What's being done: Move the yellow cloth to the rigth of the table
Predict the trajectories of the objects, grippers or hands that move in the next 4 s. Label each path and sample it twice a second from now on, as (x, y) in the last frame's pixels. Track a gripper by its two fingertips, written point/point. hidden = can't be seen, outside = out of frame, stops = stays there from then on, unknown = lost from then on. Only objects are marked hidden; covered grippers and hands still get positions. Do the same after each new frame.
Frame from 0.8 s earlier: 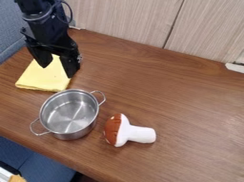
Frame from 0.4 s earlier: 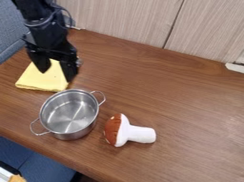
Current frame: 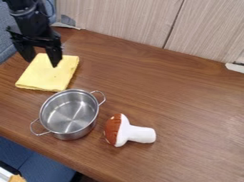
yellow cloth: (48, 73) (48, 73) (58, 75) (82, 80) (106, 85) (148, 109) (162, 119) stops
robot gripper: (30, 62)/(55, 67) (29, 69)/(52, 73) (37, 75)/(60, 79) (61, 78)/(84, 84) (85, 81)/(108, 89) (124, 99)/(148, 112) (136, 109)/(160, 123) (136, 91)/(163, 105) (136, 81)/(164, 93)

